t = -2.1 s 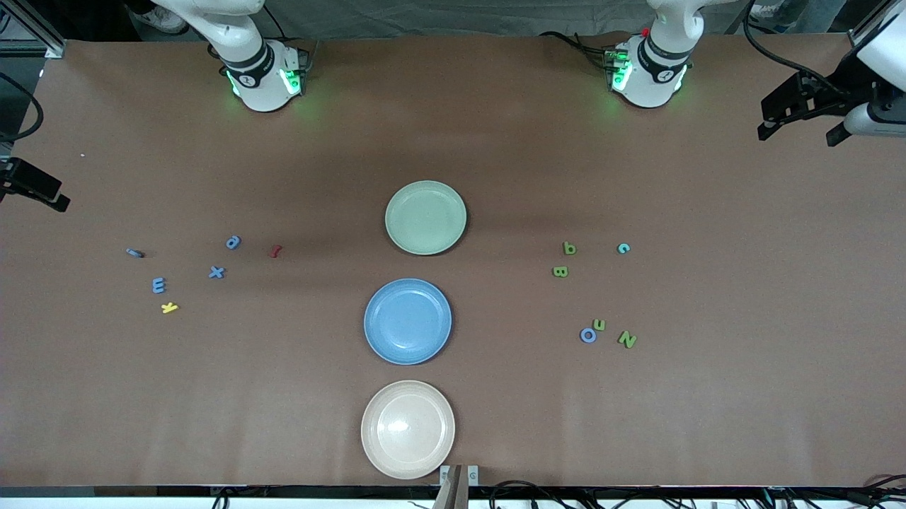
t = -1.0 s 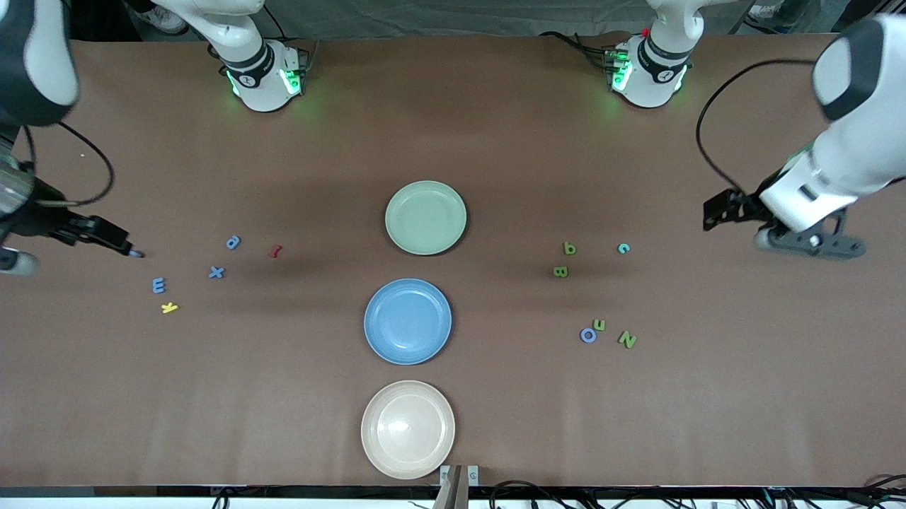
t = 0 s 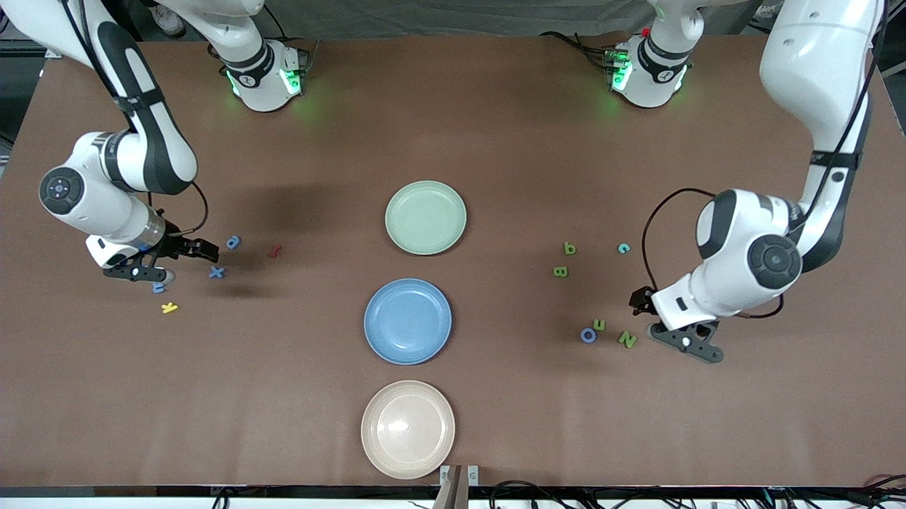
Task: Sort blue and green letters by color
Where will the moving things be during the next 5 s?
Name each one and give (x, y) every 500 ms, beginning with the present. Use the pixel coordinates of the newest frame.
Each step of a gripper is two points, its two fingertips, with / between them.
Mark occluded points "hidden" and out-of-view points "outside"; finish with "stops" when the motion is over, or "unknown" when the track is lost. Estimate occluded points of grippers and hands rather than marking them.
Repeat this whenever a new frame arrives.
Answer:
green letter N: (627, 339) (627, 339) hidden hidden hidden hidden hidden hidden hidden hidden (428, 238)
blue letter X: (217, 271) (217, 271) (217, 271) (217, 271) hidden hidden hidden hidden hidden hidden (399, 311)
robot's left gripper: (636, 314)/(675, 330) (621, 331)/(650, 349) (615, 332)/(642, 349) (618, 335)/(642, 350) (623, 338)/(638, 348) (616, 342)/(628, 349) (548, 308)/(562, 313) (471, 261)/(485, 261) (430, 229)/(442, 225) (426, 242)/(444, 234) (453, 275)/(489, 263)
robot's right gripper: (178, 256)/(215, 259) (192, 267)/(226, 268) (198, 272)/(231, 273) (205, 273)/(226, 274) (210, 273)/(223, 273) (208, 272)/(220, 273) (236, 287)/(250, 289) (295, 302)/(309, 304) (359, 315)/(373, 317) (388, 304)/(416, 309) (347, 317)/(383, 328)

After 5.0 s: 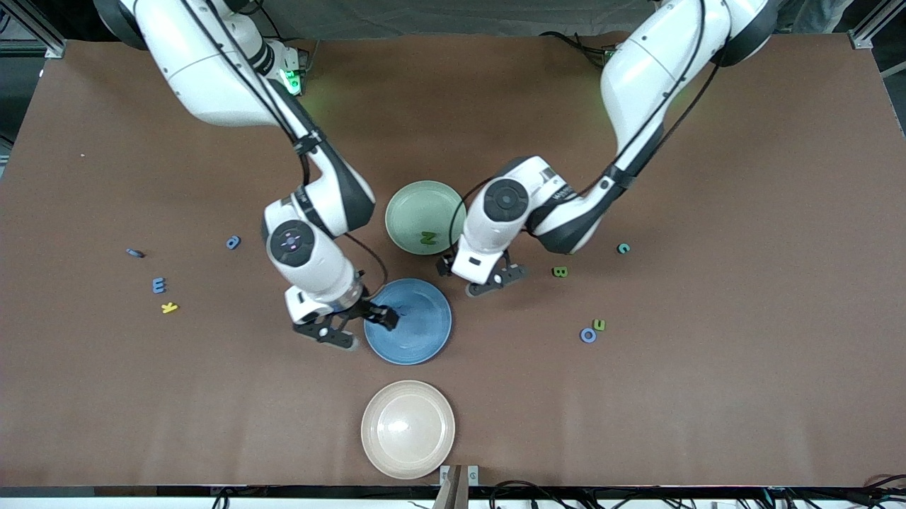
blue letter g: (234, 242) hidden (234, 242) (234, 242) (234, 242) (234, 242) (231, 247) (225, 257) (220, 268) (217, 274) hidden
robot's left gripper: (450, 273)/(485, 260) (512, 291)/(551, 290) (537, 286)/(575, 287) (545, 281)/(581, 281) (536, 274)/(571, 273) (540, 273)/(570, 272) (546, 273)/(567, 273) (546, 272)/(559, 273) (486, 253)/(499, 252) (437, 231)/(450, 229) (429, 242)/(456, 236)
robot's right gripper: (352, 316)/(388, 327) (258, 303)/(288, 323) (212, 263)/(236, 288) (209, 238)/(231, 262) (216, 232)/(237, 254) (227, 241)/(241, 254) (228, 245)/(236, 252) (221, 248)/(229, 255) (209, 259)/(218, 266) (223, 289)/(234, 296) (280, 322)/(293, 327)

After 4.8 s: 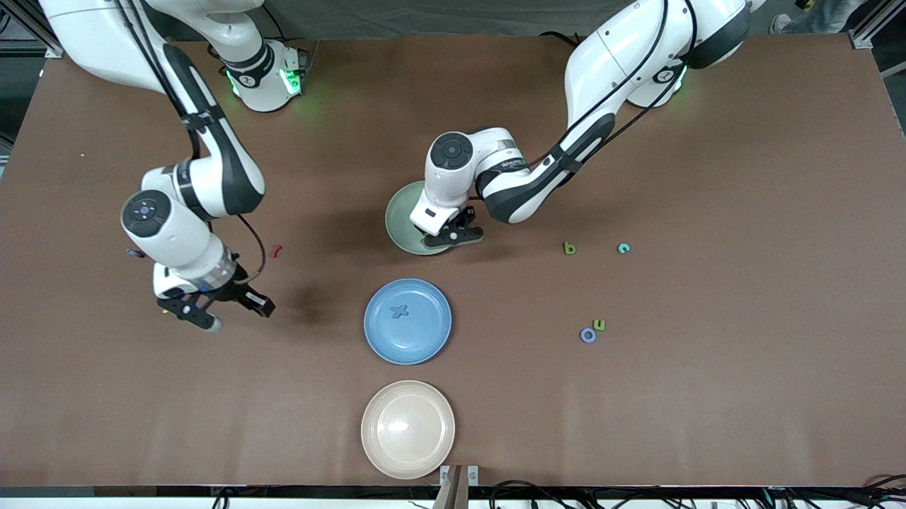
robot's left gripper: (432, 233)/(449, 231) (443, 257)/(479, 248) (497, 274)/(535, 268) (534, 267)/(571, 264) (536, 256)/(572, 255) (539, 253)/(574, 252) (542, 252)/(577, 251) (545, 251)/(580, 251) (555, 253)/(575, 253) (556, 250)/(568, 250) (538, 244)/(548, 244)
robot's right gripper: (252, 307)/(264, 313) (314, 337)/(327, 342) (382, 331)/(395, 334) (405, 315)/(425, 321) (366, 330)/(400, 342) (266, 334)/(301, 345) (175, 315)/(214, 318) (130, 298)/(170, 293) (132, 285)/(169, 277) (143, 289)/(180, 282) (148, 288)/(170, 284)

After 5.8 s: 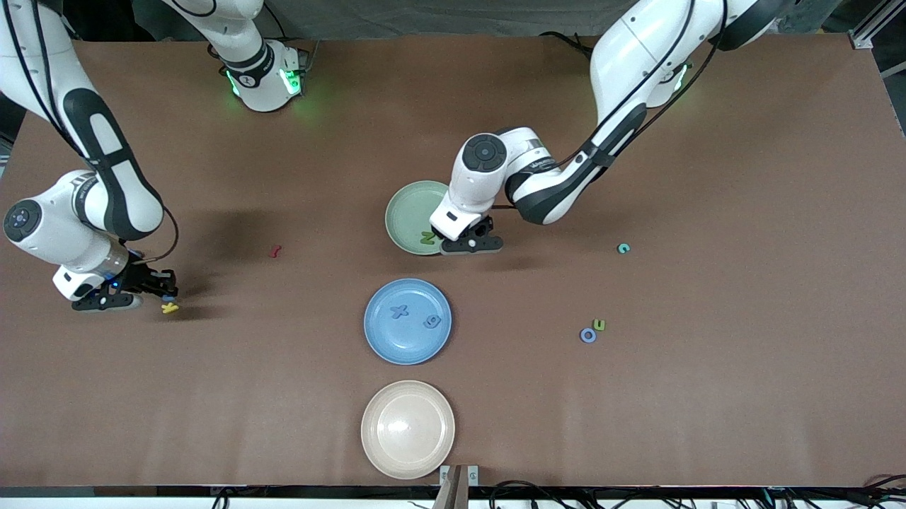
blue letter E: (167, 297) (220, 313) (292, 320) (338, 320) (385, 321) (430, 321) stops
robot's left gripper: (450, 241)/(460, 241) (435, 241)/(446, 240) (415, 225)/(436, 222) (451, 269)/(488, 264) (522, 308)/(561, 312) (570, 322)/(608, 334) (590, 322)/(627, 337) (588, 319)/(624, 333) (589, 319)/(621, 332) (597, 325)/(612, 330) (597, 326)/(607, 329)
robot's right gripper: (165, 294)/(175, 293) (216, 311)/(226, 312) (296, 317)/(307, 318) (365, 325)/(376, 324) (408, 321)/(427, 319) (373, 327)/(410, 325) (273, 336)/(310, 328) (179, 321)/(215, 304) (128, 285)/(164, 265) (104, 261)/(138, 240) (110, 259)/(144, 238)

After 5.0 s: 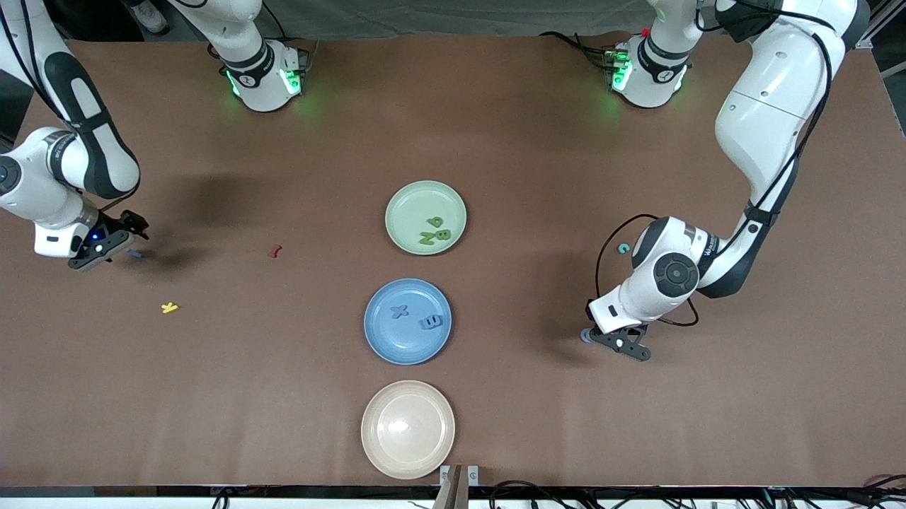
small rounded blue letter: (136, 253) (136, 253) (136, 253) (135, 254) (158, 272) (189, 295) (258, 317) (325, 315) (380, 302) (410, 321) (413, 325)
robot's left gripper: (597, 326)/(607, 329) (555, 302)/(566, 304) (514, 275)/(525, 276) (467, 240)/(477, 240) (444, 220)/(454, 219) (420, 202)/(440, 199) (426, 244)/(464, 233) (515, 296)/(559, 287) (596, 310)/(646, 303) (639, 298)/(691, 289) (675, 280)/(730, 272)
robot's right gripper: (110, 259)/(144, 238) (115, 260)/(148, 241) (128, 256)/(143, 247) (134, 252)/(137, 251) (139, 268)/(143, 266) (182, 292)/(186, 290) (262, 314)/(266, 313) (336, 330)/(340, 329) (375, 320)/(379, 320) (390, 315)/(408, 315) (338, 330)/(375, 334)

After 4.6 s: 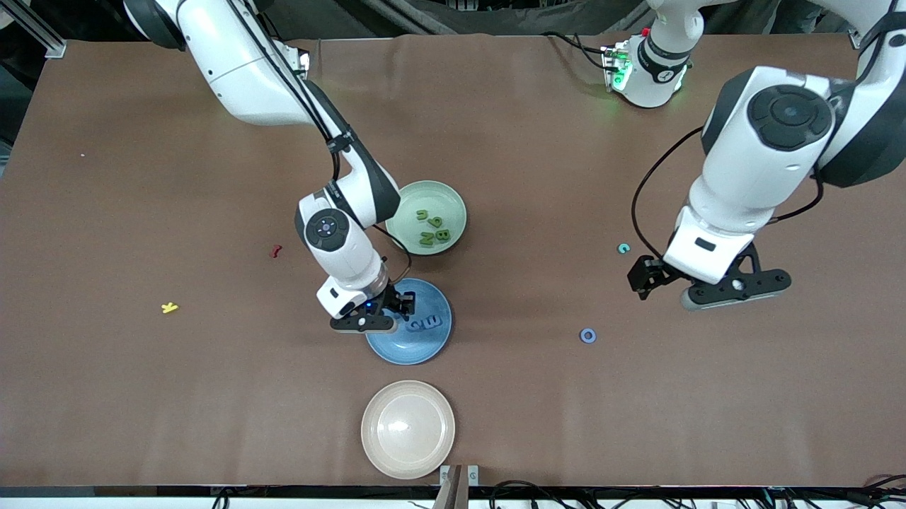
robot's left gripper: (643, 295)/(696, 285) (684, 276)/(740, 269) (720, 255)/(779, 249) (758, 241)/(818, 236) (758, 230)/(820, 226) (746, 219)/(807, 216) (738, 214)/(800, 216) (732, 206)/(791, 209) (733, 205)/(793, 208) (684, 222)/(737, 227) (555, 279)/(601, 280)
robot's right gripper: (384, 317)/(407, 317) (325, 332)/(362, 336) (219, 335)/(256, 340) (125, 306)/(165, 312) (67, 256)/(112, 262) (46, 209)/(99, 210) outside/(60, 195) (6, 194)/(65, 196) (6, 189)/(64, 192) (9, 192)/(67, 194) (15, 196)/(72, 199)

